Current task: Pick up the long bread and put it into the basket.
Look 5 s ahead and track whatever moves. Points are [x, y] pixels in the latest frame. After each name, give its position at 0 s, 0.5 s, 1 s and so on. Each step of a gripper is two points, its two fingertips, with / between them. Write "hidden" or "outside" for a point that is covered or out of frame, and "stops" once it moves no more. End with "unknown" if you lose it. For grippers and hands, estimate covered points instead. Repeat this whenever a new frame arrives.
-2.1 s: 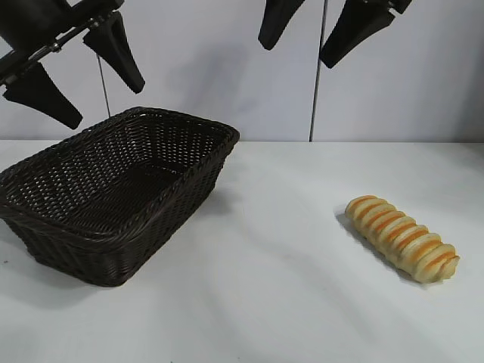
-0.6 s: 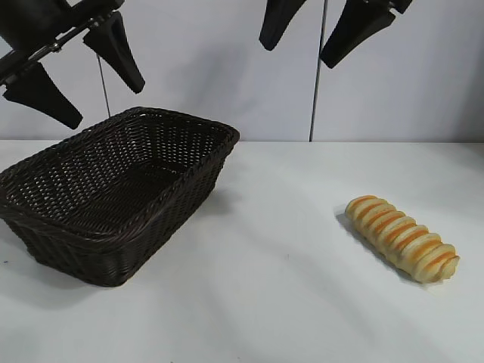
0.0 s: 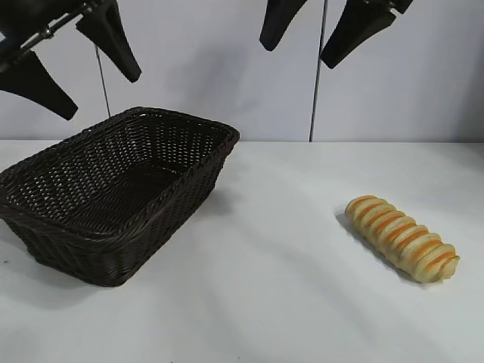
dark wicker basket: [116, 194] [116, 194] [116, 194] [116, 194] [116, 194] [116, 194] [117, 193] [121, 192] [129, 187] [143, 170] [160, 172]
left gripper: [72, 116]/[136, 79] [9, 119]/[90, 79] [0, 170]/[49, 132] [0, 186]/[47, 141] [4, 215]/[54, 164] [14, 263]/[76, 206] [27, 262]/[71, 220] [39, 248]/[50, 222] [43, 235]/[53, 211] [49, 209]/[57, 188] [53, 206]/[64, 190]

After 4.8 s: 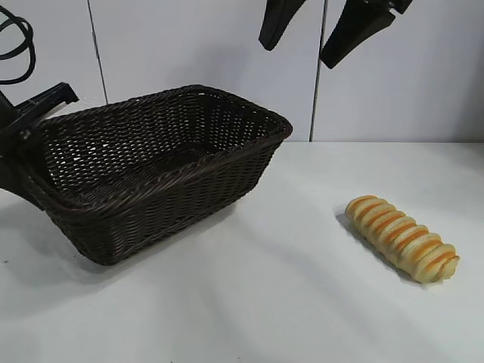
dark wicker basket: [152, 171] [172, 175] [172, 184] [182, 211] [184, 215] stops
left gripper: [48, 210]/[58, 191] [60, 199]/[73, 188] [73, 185]/[85, 181] [82, 205]/[95, 201] [82, 212]/[100, 207] [61, 197]/[107, 187] [44, 150]/[102, 133] [76, 120]/[134, 88] [86, 111]/[142, 74] stops
right gripper: [266, 48]/[327, 66] [266, 48]/[327, 66] [266, 48]/[327, 66] [266, 48]/[327, 66] [266, 48]/[327, 66] [266, 48]/[327, 66] [266, 48]/[327, 66] [266, 48]/[327, 66] [266, 48]/[327, 66] [274, 52]/[335, 66] [317, 63]/[377, 64]

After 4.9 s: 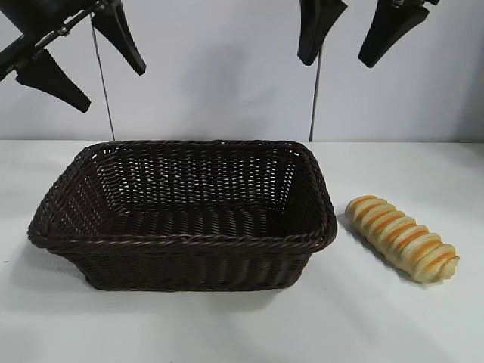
long striped bread: [402, 239] [402, 239] [402, 239] [402, 239] [402, 239] [406, 237] [408, 236] [406, 231] [403, 182] [400, 111] [325, 117]
right gripper: [306, 64]/[366, 65] [355, 62]/[413, 61] [358, 63]/[417, 61] [362, 132]/[417, 125] [364, 198]/[416, 188] [364, 230]/[414, 218] [377, 235]/[413, 223] [388, 227]/[408, 217] [386, 177]/[403, 169] [382, 104]/[400, 98] [309, 111]/[327, 105]

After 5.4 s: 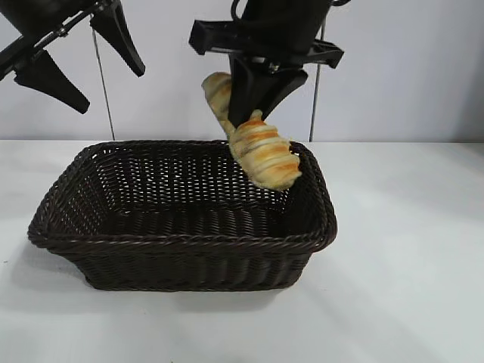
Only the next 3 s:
long striped bread: [250, 132] [227, 169] [210, 198] [200, 210] [194, 218] stops
right gripper: [236, 126]/[255, 121] [214, 162]/[234, 156] [204, 167]/[238, 165] [243, 126]/[287, 129] [269, 94]/[319, 101] [273, 77]/[323, 87] [278, 59]/[328, 72]

